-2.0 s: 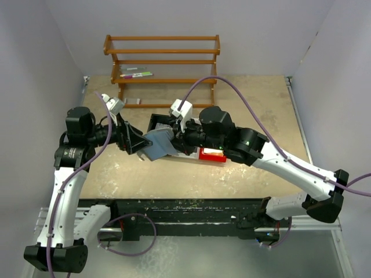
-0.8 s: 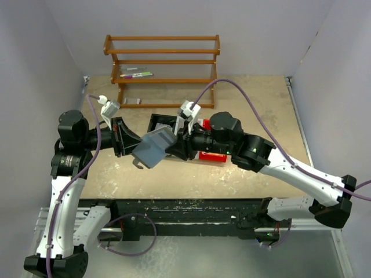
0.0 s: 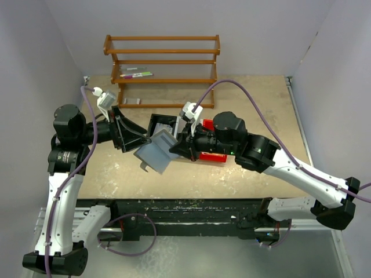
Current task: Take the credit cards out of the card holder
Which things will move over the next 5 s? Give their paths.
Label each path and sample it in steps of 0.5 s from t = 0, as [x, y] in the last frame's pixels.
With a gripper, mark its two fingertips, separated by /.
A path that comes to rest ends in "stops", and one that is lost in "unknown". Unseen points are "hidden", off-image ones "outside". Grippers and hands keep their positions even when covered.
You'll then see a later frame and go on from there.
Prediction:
grey card holder with blue sleeves: [157, 151] [155, 146] [154, 147] [155, 149] [155, 151] [155, 151] [154, 151] [153, 150] [155, 143] [156, 146] [160, 142]
silver credit card: [166, 144] [163, 140] [162, 141] [163, 144] [163, 147] [162, 149] [161, 149] [149, 152] [146, 152] [147, 154] [153, 148]
black credit card: hidden hidden hidden hidden hidden hidden hidden [160, 147] [162, 141] [161, 142] [167, 139]
robot's left gripper: [147, 129]/[151, 138] [149, 139]/[151, 144] [150, 147]/[150, 148] [150, 148]/[150, 148] [150, 148]/[150, 149] [149, 148]/[149, 148] [149, 147]/[149, 147] [148, 146]/[149, 147] [148, 144]/[148, 145] [149, 146]/[149, 147] [140, 128]/[149, 140]
robot's right gripper: [170, 148]/[170, 148] [167, 145]/[167, 144] [165, 147]/[167, 144] [169, 151]/[169, 146] [170, 152]/[170, 148] [170, 154]/[170, 150] [169, 154]/[169, 150] [169, 155]/[169, 152] [169, 142]/[171, 138] [168, 144]/[168, 144] [176, 140]/[176, 140]

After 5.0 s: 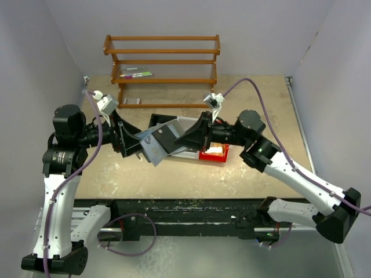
grey card holder with blue sleeves: [160, 142] [164, 138] [162, 137] [161, 137] [156, 130] [157, 134] [158, 134] [158, 136] [158, 140] [157, 144] [158, 146]
silver credit card: [152, 148] [154, 143] [151, 142] [148, 141] [146, 133] [147, 136] [148, 137] [148, 139] [149, 144] [152, 146] [156, 148]
black credit card: [167, 139] [172, 135] [169, 134] [168, 134] [165, 127] [166, 131] [167, 131] [168, 134] [169, 138] [170, 143] [172, 145]
robot's left gripper: [142, 130]/[150, 142] [147, 133]/[149, 148] [149, 136]/[150, 145] [150, 138]/[150, 139] [148, 130]/[149, 131] [148, 134]/[148, 134] [149, 135]/[150, 136] [150, 137]/[150, 138] [150, 142]/[151, 142] [150, 144]/[149, 146] [149, 145]/[149, 146]
robot's right gripper: [174, 141]/[174, 140] [180, 137]/[180, 137] [177, 135]/[177, 135] [174, 136]/[174, 135] [186, 129]/[192, 124] [168, 132]/[171, 127] [159, 136]/[160, 134] [154, 135]/[155, 132] [153, 138]/[153, 138] [159, 142]/[159, 142] [162, 144]/[162, 144]

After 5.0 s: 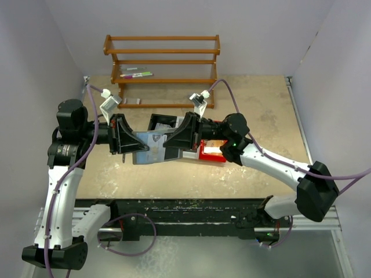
grey card holder with blue sleeves: [158, 146] [157, 144] [156, 140] [150, 132] [140, 129] [142, 132] [144, 133] [148, 131] [152, 129] [156, 127] [157, 125]
silver credit card: [156, 148] [164, 144] [179, 137] [192, 130] [171, 124] [165, 133] stops
black credit card: [172, 145] [171, 143] [169, 139] [161, 130] [150, 126] [152, 129] [154, 131] [159, 129] [163, 127] [166, 124] [168, 121]
robot's left gripper: [149, 145]/[149, 146] [149, 143]/[149, 144] [150, 142]/[150, 143] [144, 131]/[145, 132] [132, 127]/[133, 128] [135, 132]/[136, 133] [136, 134]/[137, 135] [137, 134]/[138, 135] [141, 131]/[142, 131] [146, 124]/[147, 125] [147, 127]/[148, 128]
robot's right gripper: [163, 144]/[163, 144] [163, 142]/[162, 141] [170, 139]/[170, 139] [198, 126]/[198, 126] [175, 120]/[175, 120] [163, 122]/[163, 122] [159, 127]/[160, 127] [159, 119]/[170, 120] [187, 124]/[196, 121] [178, 134]/[178, 125] [168, 135]/[168, 134]

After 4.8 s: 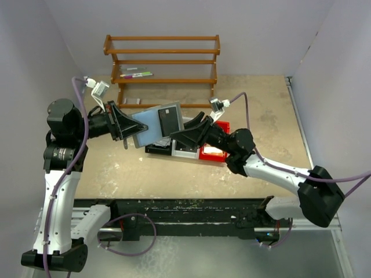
grey card holder with blue sleeves: [158, 125] [156, 127] [156, 142] [152, 154] [148, 155] [150, 147] [152, 145] [155, 149] [158, 154] [159, 151] [159, 142]
black credit card: [169, 121] [165, 122] [162, 136] [156, 148] [151, 149] [152, 139] [153, 136] [151, 142] [149, 149] [152, 147] [153, 140]
robot's left gripper: [147, 124]/[147, 125] [145, 131]/[151, 140] [143, 130]/[148, 148] [148, 132]/[151, 142] [151, 141]/[151, 141] [149, 128]/[149, 128] [150, 125]/[150, 125] [145, 128]/[149, 138] [149, 145]/[149, 146] [152, 143]/[152, 144] [152, 138]/[153, 143]
robot's right gripper: [170, 134]/[169, 130] [168, 133]/[168, 132] [171, 141]/[171, 141] [163, 152]/[163, 152] [157, 149]/[158, 144] [167, 145]/[166, 138] [159, 139]/[158, 139] [153, 143]/[153, 143] [156, 148]/[156, 147] [165, 152]/[165, 146] [165, 144]/[165, 144]

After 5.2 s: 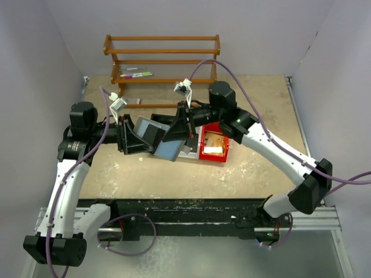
grey card holder with blue sleeves: [159, 139] [164, 149] [163, 150] [164, 147] [162, 135] [163, 125] [162, 127] [162, 128] [163, 131] [162, 134] [152, 133]
black credit card: [152, 138] [157, 149] [157, 151] [158, 148] [158, 135] [158, 126] [159, 127] [158, 129] [158, 132] [179, 131] [193, 132]
robot's left gripper: [153, 142]/[153, 147] [154, 147]/[154, 149] [154, 150]/[154, 150] [154, 147]/[154, 147] [154, 135]/[154, 135] [155, 125]/[155, 125] [155, 127]/[155, 127] [155, 128]/[155, 128] [155, 130]/[154, 131] [154, 133]/[154, 133] [145, 132]/[145, 133]
robot's right gripper: [162, 139]/[162, 139] [167, 147]/[167, 147] [167, 150]/[167, 147] [202, 104]/[211, 103] [209, 105]/[217, 102] [176, 125]/[182, 120] [166, 126]/[170, 123] [164, 130]/[164, 129] [162, 131]/[162, 131] [182, 130]/[182, 130] [199, 132]/[199, 132]

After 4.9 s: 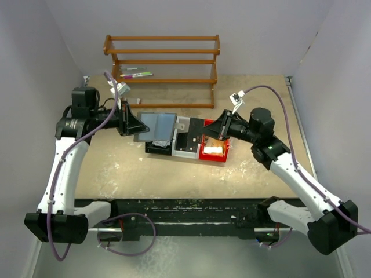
grey card holder with blue sleeves: [155, 127] [143, 146] [138, 161] [138, 166] stops
black credit card: [195, 130] [187, 138] [190, 138] [193, 141] stops
robot's left gripper: [149, 128]/[149, 128] [139, 147]/[139, 147] [134, 159]/[134, 159] [130, 144]/[138, 161] [108, 120]/[127, 131] [110, 142]/[129, 147] [108, 144]/[129, 148] [104, 148]/[125, 150] [106, 150]/[127, 153] stops
robot's right gripper: [199, 130]/[199, 130] [189, 136]/[189, 136] [186, 140]/[186, 140] [183, 136]/[196, 137] [223, 111]/[244, 116] [256, 132]/[278, 141] [264, 138]/[286, 147] [259, 141]/[281, 147] [256, 144]/[278, 150] stops

